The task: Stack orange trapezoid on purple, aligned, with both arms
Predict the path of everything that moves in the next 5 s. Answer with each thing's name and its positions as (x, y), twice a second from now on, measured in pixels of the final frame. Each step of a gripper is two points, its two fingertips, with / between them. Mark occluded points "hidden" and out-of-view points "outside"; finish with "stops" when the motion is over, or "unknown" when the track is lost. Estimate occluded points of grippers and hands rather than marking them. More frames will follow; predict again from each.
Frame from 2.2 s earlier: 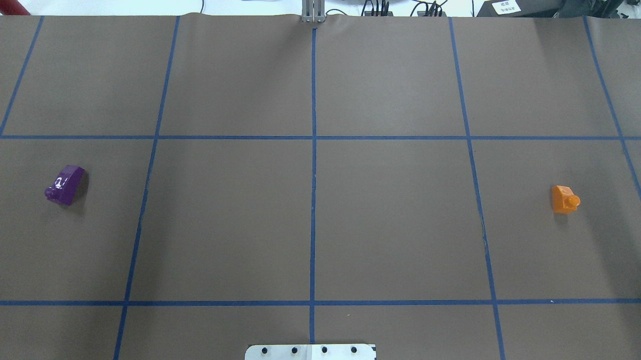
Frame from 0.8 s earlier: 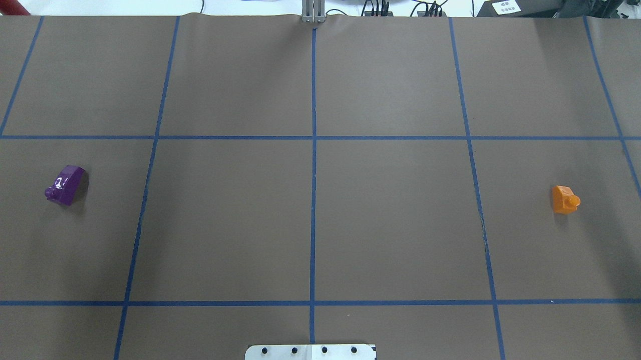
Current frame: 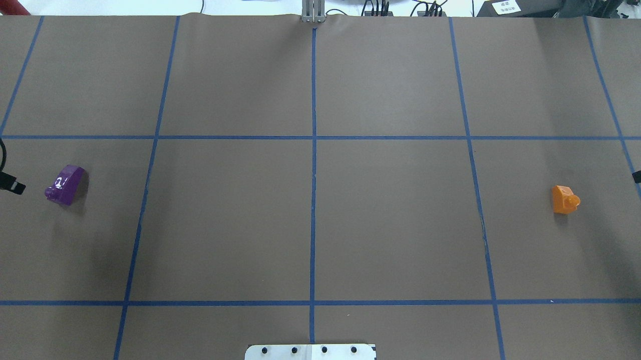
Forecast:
purple trapezoid block: (65, 185) (66, 186) (73, 185) (89, 177) (107, 168) (213, 177) (288, 191) (306, 195) (310, 197) stops
robot's left gripper: (11, 189)/(46, 195) (42, 192)/(77, 197) (56, 191)/(81, 195) (78, 184)/(91, 186) (137, 175)/(149, 176) (215, 183)/(228, 183) (283, 199)/(297, 200) (301, 203)/(315, 203) (303, 205)/(317, 205) stops

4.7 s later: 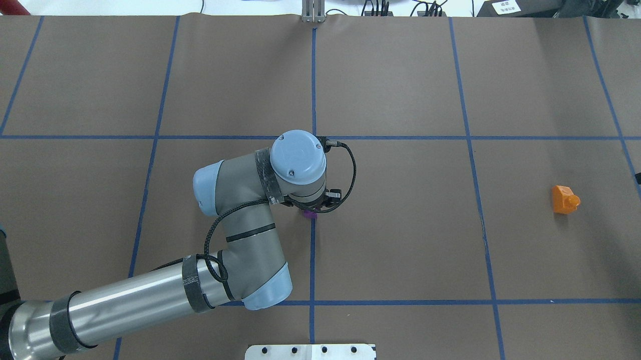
orange trapezoid block: (565, 200) (565, 200) (565, 200) (565, 200) (565, 200) (565, 200) (565, 200) (565, 200) (560, 197) (534, 180) (478, 164)
robot's left gripper: (304, 207)/(318, 207) (305, 208)/(319, 209) (294, 202)/(331, 204) (234, 198)/(276, 203) (114, 185)/(154, 202) (60, 174)/(96, 193) (60, 173)/(98, 192) (63, 174)/(101, 192) (63, 174)/(101, 192) (61, 175)/(100, 192) (41, 178)/(79, 195)
robot's right gripper: (637, 180)/outside (637, 180)/outside (637, 180)/outside (620, 186)/outside (582, 190)/(619, 191) (555, 191)/(591, 192) (549, 196)/(583, 197) (553, 199)/(579, 200) (555, 198)/(568, 199) (526, 179)/(539, 179) (472, 162)/(485, 161)

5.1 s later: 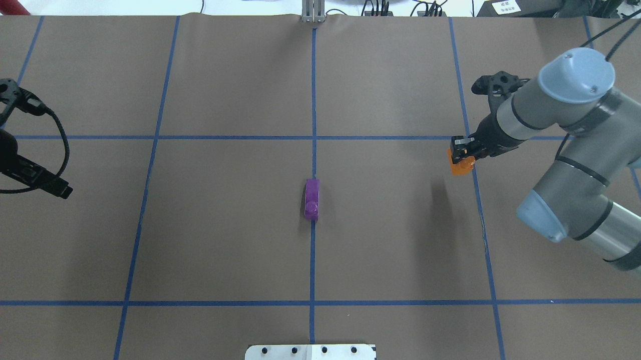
orange trapezoid block: (462, 161) (388, 177) (343, 191) (329, 195) (317, 199) (316, 199) (315, 201) stops
robot's left gripper: (29, 175)/(67, 193) outside/(24, 189) outside/(24, 190) outside/(27, 189) outside/(28, 189) outside/(28, 189) outside/(28, 189) outside/(29, 189) outside/(29, 189) outside/(19, 186) outside
robot's right gripper: (452, 161)/(465, 160) (368, 182)/(382, 183) (319, 190)/(334, 192) (312, 196)/(326, 198) (308, 197)/(323, 199) (309, 197)/(323, 199) (306, 198)/(320, 200) (306, 204)/(320, 205) (306, 208)/(321, 209) (301, 181)/(339, 186) (340, 136)/(383, 141)

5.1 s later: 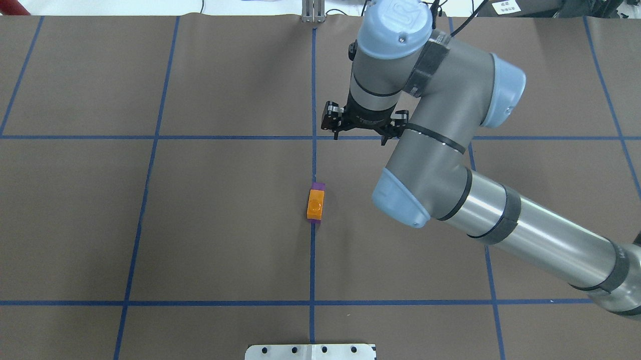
robot's right gripper: (361, 128)/(404, 131) (485, 108)/(528, 104) outside outside outside outside outside outside outside outside outside

